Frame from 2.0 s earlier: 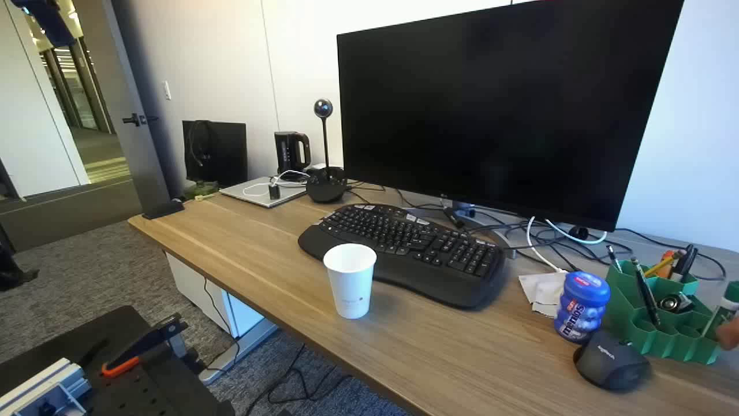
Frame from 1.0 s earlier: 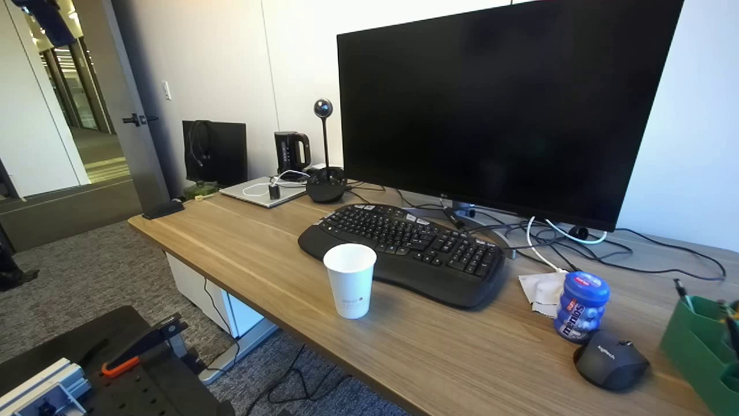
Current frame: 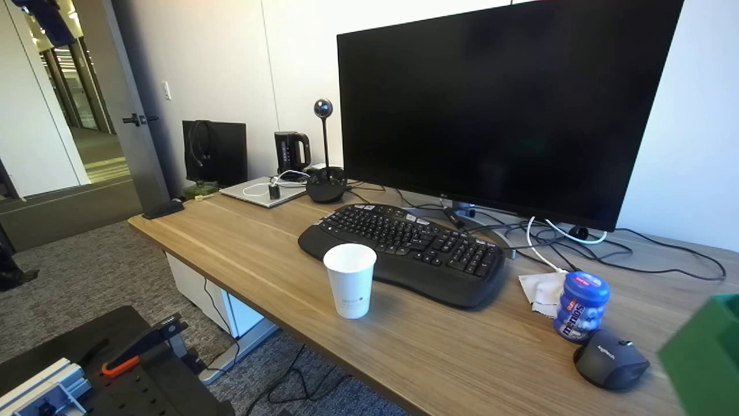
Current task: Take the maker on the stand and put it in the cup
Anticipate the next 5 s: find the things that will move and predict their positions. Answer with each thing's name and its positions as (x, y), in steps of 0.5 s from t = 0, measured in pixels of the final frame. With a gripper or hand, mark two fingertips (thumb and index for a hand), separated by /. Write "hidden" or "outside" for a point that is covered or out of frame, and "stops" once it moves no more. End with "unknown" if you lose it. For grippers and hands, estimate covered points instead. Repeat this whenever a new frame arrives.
green and white marker: hidden (518, 359) (418, 321) (385, 306) (451, 320) (457, 320) (445, 321) (434, 321) stops
green pen holder: (725, 367) (484, 364) (400, 325) (373, 314) (437, 324) (448, 323) (439, 321) (431, 320) stops
white paper cup: (350, 280) (350, 280) (349, 280) (315, 272) stops
human hand: outside (531, 414)/(524, 397) (419, 381)/(423, 349) (387, 363)/(389, 335) (448, 382)/(454, 353) (455, 382)/(462, 352) (463, 393)/(470, 368) (475, 409)/(480, 387) outside outside outside

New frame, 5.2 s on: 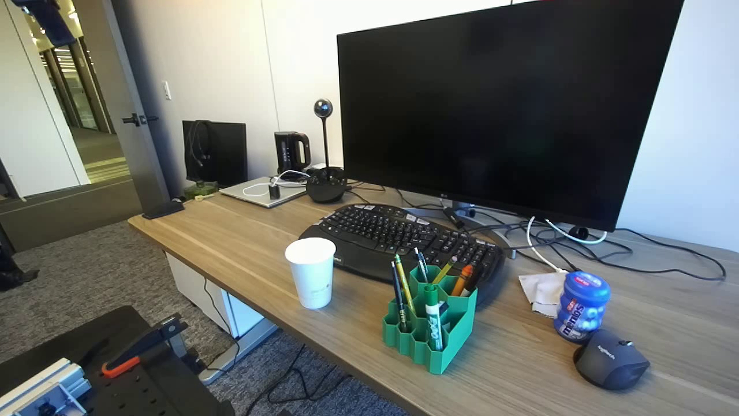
gripper: (30, 5)/(62, 43) (30, 5)/(62, 43) (30, 5)/(62, 43) (30, 5)/(62, 43) (30, 5)/(62, 43) (30, 5)/(62, 43) (30, 8)/(63, 45) (51, 46)/(86, 78) (98, 60)/(111, 78) (126, 69)/(124, 80) (126, 71)/(124, 82)

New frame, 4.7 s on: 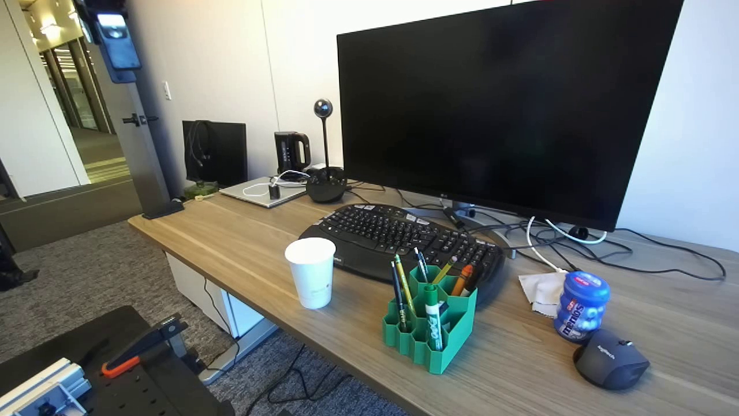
gripper: (126, 71)/(124, 82) (126, 71)/(124, 82) (119, 104)/(120, 112) (143, 148)/(137, 145) (177, 154)/(143, 135) (248, 133)/(199, 122) (268, 134)/(218, 127) (268, 134)/(217, 128) (286, 158)/(240, 152) (321, 202)/(283, 192) (361, 195)/(332, 180)

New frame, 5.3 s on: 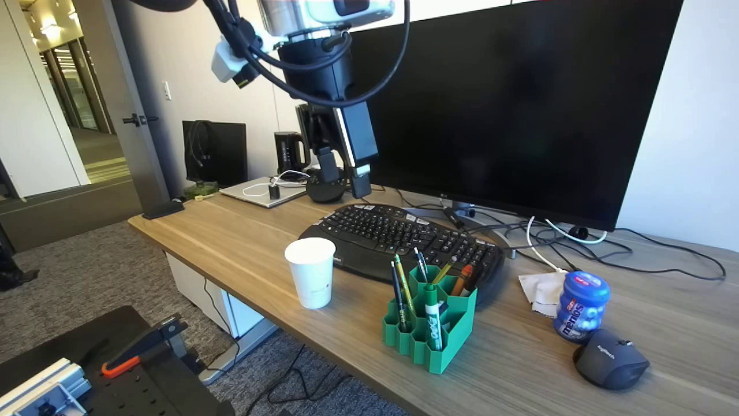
gripper: (361, 195)/(334, 181) (354, 196)/(326, 182) (359, 200)/(328, 187) (391, 208)/(351, 194) (431, 229)/(387, 208) (429, 242)/(386, 217) (429, 242)/(386, 217) (435, 269)/(391, 244) (441, 285)/(396, 258) (453, 280)/(407, 253) (464, 299)/(417, 270)

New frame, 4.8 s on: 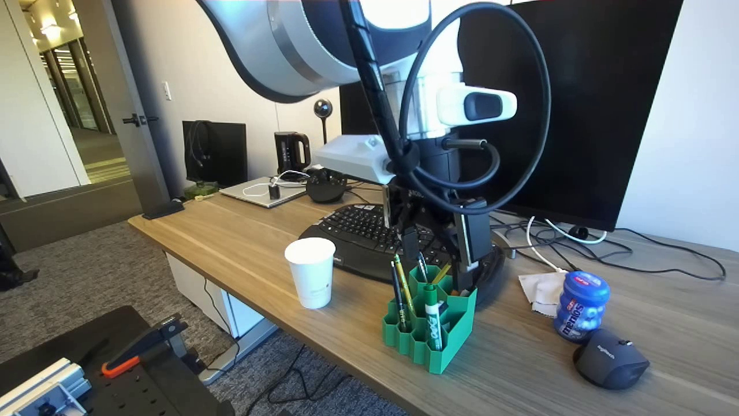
gripper: (461, 288)/(414, 260) (467, 321)/(418, 290) (469, 335)/(420, 304) (466, 327)/(418, 298) (452, 320)/(407, 294) (448, 313)/(403, 290) (454, 306)/(409, 284) (463, 307)/(415, 285) (462, 309)/(414, 287) (452, 313)/(421, 298) (441, 312)/(431, 307)

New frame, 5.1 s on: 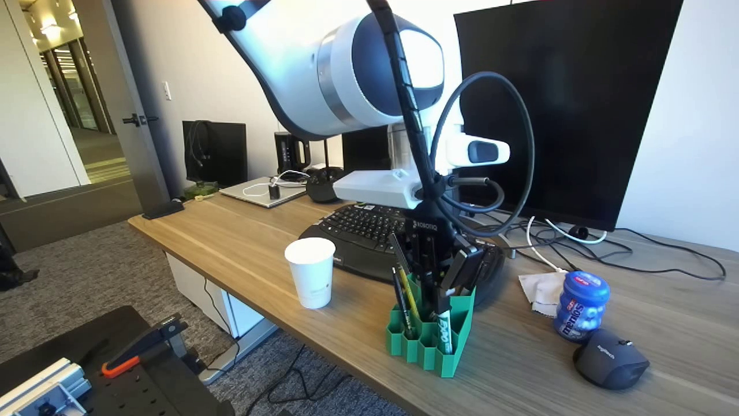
green and white marker: (443, 327) (443, 326) (445, 314) (441, 285) (435, 259) (428, 236) (417, 217) (394, 211) (370, 207) (346, 203) (321, 200)
gripper: (441, 312)/(431, 307) (441, 312)/(431, 307) (442, 299)/(432, 294) (440, 265)/(431, 260) (438, 235)/(428, 231) (434, 215)/(424, 212) (416, 196)/(406, 194) (391, 194)/(381, 191) (379, 183)/(370, 180) (352, 178)/(343, 176) (318, 178)/(309, 176)

